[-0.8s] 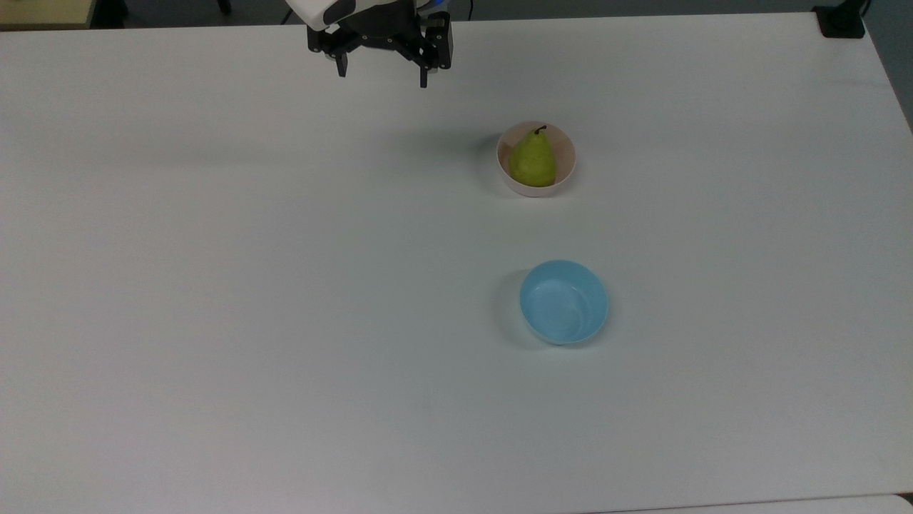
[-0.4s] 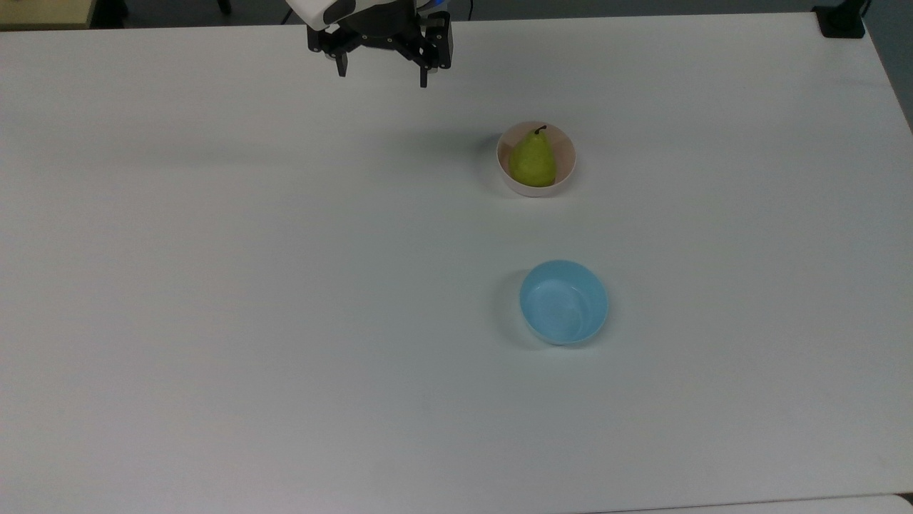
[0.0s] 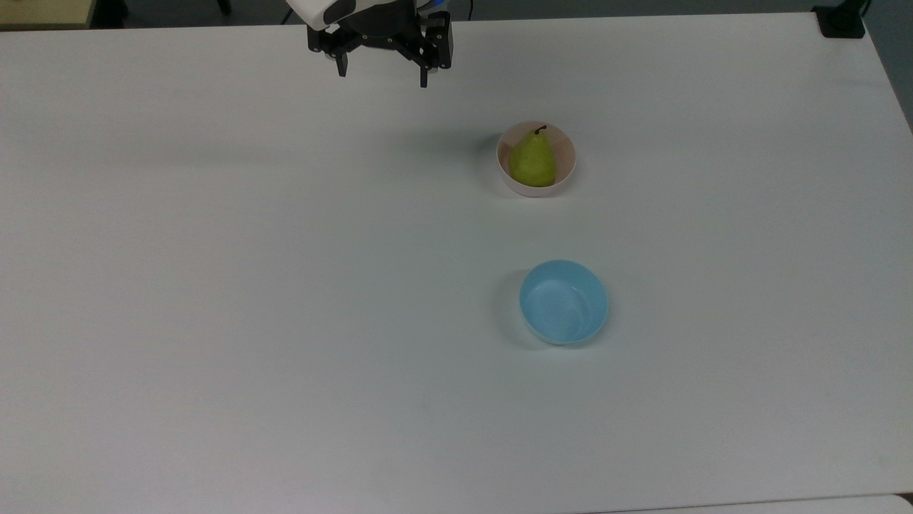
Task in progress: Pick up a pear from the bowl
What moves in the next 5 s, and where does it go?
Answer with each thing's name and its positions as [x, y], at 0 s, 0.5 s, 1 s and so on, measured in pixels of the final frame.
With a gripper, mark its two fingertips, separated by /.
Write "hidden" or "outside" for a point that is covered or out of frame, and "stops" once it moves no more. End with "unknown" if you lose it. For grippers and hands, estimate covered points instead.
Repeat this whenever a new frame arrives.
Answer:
green pear: [534, 158] [534, 158] [534, 158] [534, 158] [534, 158] [536, 159] [537, 161] [538, 161] [539, 157] [518, 143] [449, 145]
gripper: [349, 68]/[421, 78] [408, 69]/[481, 73] [478, 96]/[544, 91] [495, 133]/[553, 126] [505, 153]/[559, 144] [512, 152]/[560, 144] [511, 153]/[561, 145] [518, 153]/[554, 147] [520, 152]/[553, 147] [512, 122]/[549, 118] [421, 128]/[460, 128]

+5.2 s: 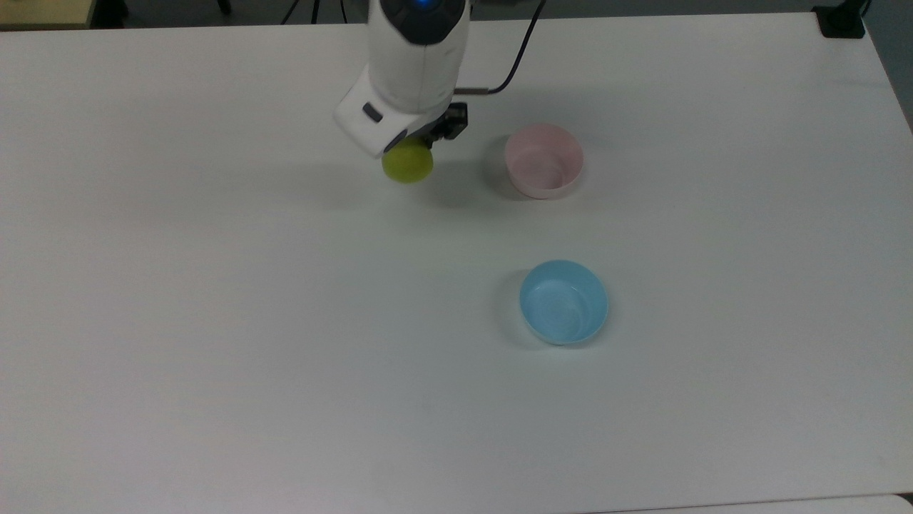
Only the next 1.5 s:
green pear: [408, 154] [410, 197] stops
gripper: [390, 138]/[429, 139] [388, 186]/[434, 186] [375, 178]/[438, 179] [334, 103]/[407, 111]

